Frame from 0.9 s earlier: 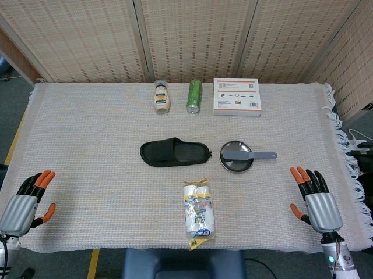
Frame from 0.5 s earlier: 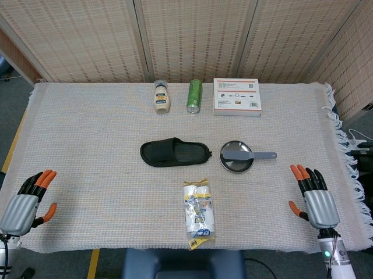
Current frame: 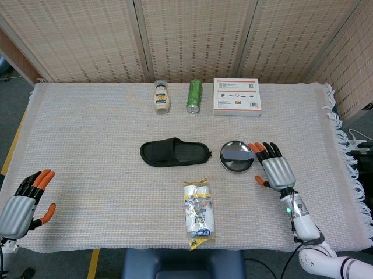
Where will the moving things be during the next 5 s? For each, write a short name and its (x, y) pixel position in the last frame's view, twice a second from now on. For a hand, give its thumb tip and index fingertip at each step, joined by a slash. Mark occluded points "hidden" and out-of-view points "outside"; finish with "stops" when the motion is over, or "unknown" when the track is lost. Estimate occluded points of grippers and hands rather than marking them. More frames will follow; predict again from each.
grey shoe brush: (249, 155) (249, 155) (249, 155) (249, 155) (249, 156) (244, 152) (227, 145) (213, 145) (204, 151) (211, 149) (201, 152)
left robot hand: (54, 204)/(54, 172) (44, 205)/(43, 172) stops
right robot hand: (256, 177)/(249, 144) (238, 162)/(232, 140) (237, 163)/(233, 142) (236, 163)/(234, 144) (235, 162)/(235, 145) (229, 158)/(228, 140) (213, 153)/(207, 135) (199, 156)/(191, 138) (190, 159)/(182, 144) (196, 158)/(188, 142) (187, 160)/(179, 145)

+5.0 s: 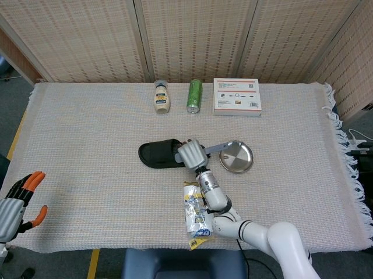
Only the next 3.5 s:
grey shoe brush: (201, 152) (209, 149) (207, 151) (229, 145) (247, 147) (253, 155) stops
left robot hand: (45, 206)/(44, 173) (47, 206)/(46, 174) (46, 206)/(45, 174) (47, 207)/(47, 174) (50, 207)/(51, 175) stops
right robot hand: (187, 160)/(179, 145) (195, 158)/(186, 142) (192, 159)/(185, 144) (215, 153)/(208, 136) (234, 153)/(227, 136) (241, 161)/(236, 144) (241, 163)/(236, 144) (242, 164)/(233, 139)

